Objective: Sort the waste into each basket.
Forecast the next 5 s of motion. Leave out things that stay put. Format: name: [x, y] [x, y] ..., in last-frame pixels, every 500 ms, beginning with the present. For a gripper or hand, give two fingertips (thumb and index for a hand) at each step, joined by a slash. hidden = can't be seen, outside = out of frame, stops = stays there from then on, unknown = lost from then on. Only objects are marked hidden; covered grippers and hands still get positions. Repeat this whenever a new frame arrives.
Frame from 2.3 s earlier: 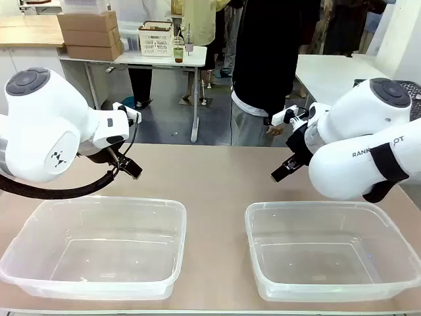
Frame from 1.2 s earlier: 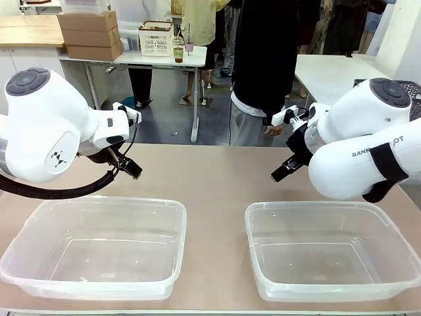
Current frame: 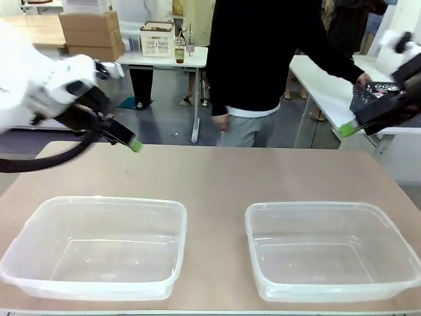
dark gray perforated basket: [393, 106] [365, 128] [341, 156] [336, 165] stops
crushed black can: hidden [379, 120] [363, 154] [358, 165] [359, 165] hidden hidden hidden hidden hidden hidden
slim crushed red can: hidden [310, 117] [303, 131] [298, 140] [298, 140] hidden hidden hidden hidden hidden hidden
wide crushed red can: [380, 97] [363, 117] [348, 148] [343, 159] [343, 159] hidden hidden hidden hidden hidden hidden
plastic bottle with blue cap: hidden [325, 141] [319, 156] [314, 166] [314, 166] [324, 163] [333, 160] hidden hidden [322, 149] hidden
hand on the left: [228, 128]/[224, 132] [195, 134]/[193, 139] [195, 136]/[193, 141] [240, 122]/[237, 129] [309, 101]/[305, 113] outside outside outside outside [320, 130]/[316, 136] [322, 139]/[316, 149]
hand on the right: [362, 87]/[370, 86] [352, 104]/[363, 102] [348, 130]/[360, 127] [344, 139]/[361, 137] [339, 138]/[363, 140] outside outside outside outside [339, 151]/[358, 157] [334, 139]/[347, 150]
robot's left gripper: [136, 149]/[116, 141] [39, 79]/[55, 101] [35, 74]/[53, 100] [27, 72]/[46, 99] [16, 102]/[23, 125] outside outside outside [0, 198]/outside [27, 202]/outside [40, 213]/[13, 207]
robot's right gripper: [365, 132]/[342, 131] outside outside outside [331, 123]/[324, 91] [248, 218]/[226, 211] [241, 216]/[214, 212] [210, 216]/[172, 220] [216, 215]/[178, 222] [209, 219]/[169, 221] [209, 240]/[170, 241]

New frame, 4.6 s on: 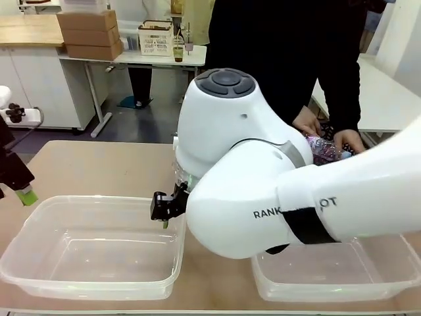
clear plastic tub: [99, 246] [99, 246] [99, 246] [98, 246] [98, 242] [98, 239] [100, 229] [112, 209] [132, 196] [161, 193] [191, 190]
wide crushed red can: hidden hidden hidden [353, 186] [352, 185] [352, 185] [350, 184] [341, 178] [337, 176] [339, 179] [342, 182]
plastic bottle with blue cap: [322, 149] hidden hidden hidden hidden hidden [352, 169] [350, 156] [351, 151] [356, 159] [361, 167]
hand on the left: [320, 130]/[316, 136] [323, 141]/[316, 152] [315, 134]/[306, 143] [317, 130]/[311, 141] [317, 126]/[313, 138] [316, 122]/[314, 135] [319, 124]/[318, 138] [333, 138]/[335, 154] [342, 145]/[345, 163] outside outside
hand on the right: [339, 151]/[358, 157] [333, 136]/[345, 148] outside outside outside outside outside outside [332, 146]/[342, 148] [332, 151]/[342, 154] [332, 156]/[343, 160]
robot's left gripper: [29, 204]/outside [43, 214]/[15, 208] [51, 227]/[21, 221] [49, 229]/[41, 228] [49, 227]/[46, 226] [51, 226]/[50, 226] [49, 208]/[48, 208] [54, 181]/[52, 181] [63, 181]/[61, 181] [91, 182]/[89, 182] [128, 176]/[127, 176]
robot's right gripper: [206, 222]/[167, 223] [207, 242]/[168, 243] [199, 239]/[160, 241] [193, 244]/[171, 245] [186, 244]/[177, 244] [181, 244]/[179, 244] [182, 227]/[180, 227] [202, 199]/[200, 199] [210, 194]/[207, 194] [240, 184]/[238, 184] [274, 181]/[272, 181]

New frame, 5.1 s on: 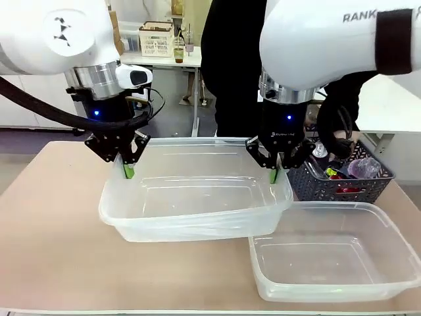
crushed black can: [334, 172] [331, 171] [324, 157] [287, 139] [217, 143] [192, 176] [180, 209] [180, 208] [175, 211] stops
slim crushed red can: [319, 153] [319, 153] [318, 153] hidden hidden hidden [260, 98] [212, 187] [201, 194] stops
wide crushed red can: [343, 183] [343, 183] [345, 184] [348, 186] [348, 186] [348, 186] [348, 186] [348, 186] [349, 186] hidden [221, 166]
plastic bottle with blue cap: [362, 169] [363, 171] [356, 172] [345, 173] [340, 172] [339, 171] [339, 171] [337, 171] [340, 166] [345, 162] [338, 165]
hand on the left: outside outside outside [290, 129]/[280, 146] [226, 135]/[206, 160] [240, 112]/[230, 131] [260, 95]/[258, 106] [221, 135]/[205, 139] [249, 102]/[247, 111] [249, 109]/[246, 122] [216, 132]/[208, 143]
hand on the right: [332, 157]/[343, 161] [330, 170]/[340, 172] [335, 156]/[344, 158] [338, 138]/[346, 140] [316, 147]/[323, 152] outside outside [343, 177]/[353, 179] [334, 175]/[345, 185] outside [332, 114]/[342, 114]

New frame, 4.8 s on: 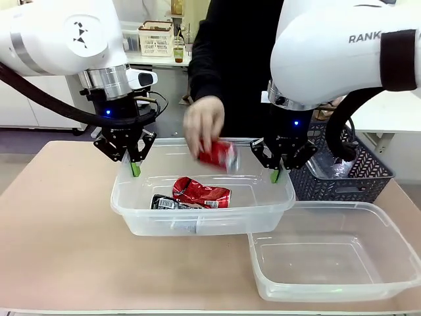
clear plastic tub: [203, 186] [203, 186] [203, 186] [201, 178] [194, 159] [192, 152] [193, 152] stops
crushed black can: [175, 211] [173, 211] [173, 211] [171, 202] [167, 181] [166, 172] [168, 172] [169, 172] stops
slim crushed red can: [201, 194] [202, 196] [202, 196] [199, 188] [193, 169] [192, 161] [193, 162] [194, 162] stops
wide crushed red can: [217, 154] [228, 185] [228, 185] [225, 179] [218, 161] [214, 154] [215, 154] stops
plastic bottle with blue cap: [342, 164] [333, 166] stops
hand on the left: [218, 138]/[207, 151] [214, 124]/[210, 130] [210, 98]/[212, 121] [173, 99]/[180, 124] [152, 104]/[160, 135] [151, 116]/[168, 142] [150, 114]/[169, 142] [149, 112]/[171, 142] [149, 111]/[173, 142] [152, 113]/[173, 142] [152, 115]/[174, 142]
hand on the right: [320, 116]/[330, 116] [349, 110]/[360, 111] outside outside [249, 98]/[240, 132] [245, 116]/[226, 144] [246, 115]/[227, 144] [246, 115]/[229, 145] [247, 114]/[231, 145] [245, 116]/[230, 144] [245, 116]/[230, 144]
robot's left gripper: [137, 175]/[136, 175] [137, 175]/[136, 175] [137, 175]/[136, 175] [137, 175]/[136, 175] [135, 151]/[133, 151] [139, 144]/[138, 144] [139, 144]/[137, 144] [144, 143]/[131, 144] [149, 136]/[128, 138] [142, 130]/[111, 134] [142, 133]/[112, 138]
robot's right gripper: [276, 181]/[274, 181] [276, 181]/[274, 181] [276, 181]/[274, 181] [276, 181]/[274, 181] [262, 156]/[260, 156] [253, 149]/[251, 149] [254, 149]/[252, 149] [260, 148]/[247, 149] [277, 139]/[254, 136] [285, 135]/[255, 121] [285, 137]/[255, 123]

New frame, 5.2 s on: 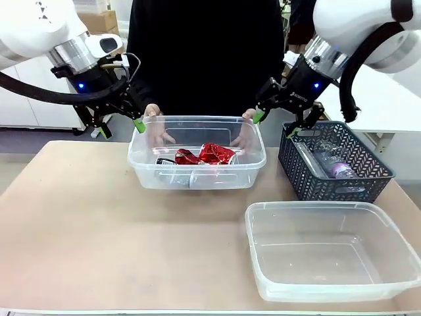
clear plastic tub: [197, 153] [197, 152] [139, 131] [135, 123] [117, 129] [79, 154] [71, 159] stops
clear plastic tub: [329, 250] [329, 250] [329, 250] [329, 250] [329, 250] [329, 250] [333, 255] [338, 260] [343, 265] [345, 271] [337, 261]
crushed black can: [173, 172] [173, 171] [118, 123] [127, 115] [117, 119] [82, 139] [76, 144] stops
slim crushed red can: [197, 162] [197, 161] [134, 127] [130, 123] [113, 131] [76, 155] [68, 161] stops
wide crushed red can: [218, 155] [218, 155] [155, 133] [142, 133] [122, 142] [91, 165] [81, 172] [78, 176] [75, 178] stops
plastic bottle with blue cap: [336, 166] [336, 166] [336, 166] [336, 166] [336, 166] [336, 166] [336, 166] [336, 167] [334, 168] [334, 166] [317, 147]
clear plastic cup: [328, 150] [328, 150] [328, 150] [328, 150] [328, 150] [328, 150] [328, 150] [328, 150] [328, 150] [334, 145] [344, 153]
hand on the left: [153, 115]/[175, 142] [154, 115]/[172, 144] [96, 97]/[103, 115] outside outside outside outside outside [331, 153]/[330, 169] [344, 150]/[347, 169] [310, 130]/[304, 149]
hand on the right: [245, 117]/[231, 144] [247, 118]/[232, 145] outside outside outside outside outside outside [332, 152]/[351, 172] [323, 125]/[332, 134] [332, 139]/[359, 144]
robot's left gripper: [142, 132]/[112, 137] [142, 129]/[111, 133] [237, 172]/[199, 175] [261, 180]/[220, 186] [266, 210]/[223, 210] [282, 261]/[241, 252] [283, 252]/[243, 246] [266, 255]/[261, 255] [272, 254]/[259, 252] [266, 255]/[263, 254] [256, 247]/[254, 247]
robot's right gripper: [285, 137]/[255, 122] [310, 133]/[280, 116] outside/[404, 156] outside/[405, 158] outside/[404, 171] outside/[393, 195] [413, 207]/[379, 206] [394, 208]/[389, 208] [394, 224]/[384, 224] [392, 224]/[385, 224] outside/[415, 194]

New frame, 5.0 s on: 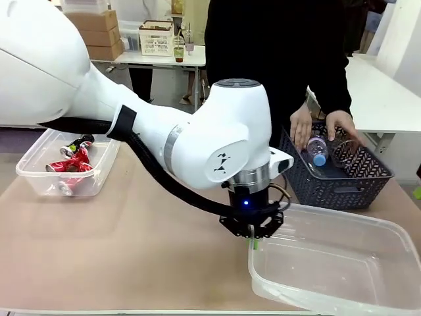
clear plastic tub: [337, 261] [327, 242] [327, 243] [328, 243] [328, 242] [328, 241] [329, 240] [328, 235] [309, 215] [236, 196] [201, 178]
plastic bottle with blue cap: [317, 147] [323, 153] [323, 157] [326, 161] [334, 161] [338, 160] [343, 159] [310, 157] [314, 161] [318, 162] [318, 161]
clear plastic cup: [344, 153] [339, 164] [339, 167] [339, 169] [346, 168] [341, 171] [335, 174] [339, 177] [343, 158] [339, 169] [355, 176]
hand on the left: [310, 130]/[304, 149] [330, 140]/[328, 156] [327, 144]/[322, 158] [330, 149]/[331, 167] [326, 148]/[327, 163] [325, 147]/[325, 161] [324, 145]/[323, 159] [327, 149]/[317, 159] [326, 150]/[320, 161] [310, 141]/[305, 151] [332, 145]/[321, 149]
hand on the right: [332, 139]/[359, 144] [328, 138]/[344, 159] [324, 135]/[343, 162] [321, 136]/[338, 163] [334, 144]/[353, 147] [334, 146]/[355, 147] [335, 147]/[357, 147] [334, 157]/[344, 168] [333, 145]/[358, 146] outside [332, 148]/[342, 160]
robot's left gripper: [256, 247]/[254, 247] [249, 237]/[247, 237] [249, 242]/[247, 242] [250, 243]/[248, 243] [250, 243]/[248, 243] [251, 242]/[249, 243] [252, 242]/[250, 242] [250, 237]/[248, 237] [223, 206]/[221, 206] [150, 183]/[147, 183] [129, 176]/[127, 176]
robot's right gripper: outside/[415, 194] outside [408, 208]/[373, 197] [382, 220]/[349, 215] [388, 217]/[353, 212] [389, 227]/[379, 227] [384, 228]/[382, 228] [387, 222]/[385, 222] [384, 208]/[381, 208] [309, 197]/[307, 197] [274, 168]/[272, 168]

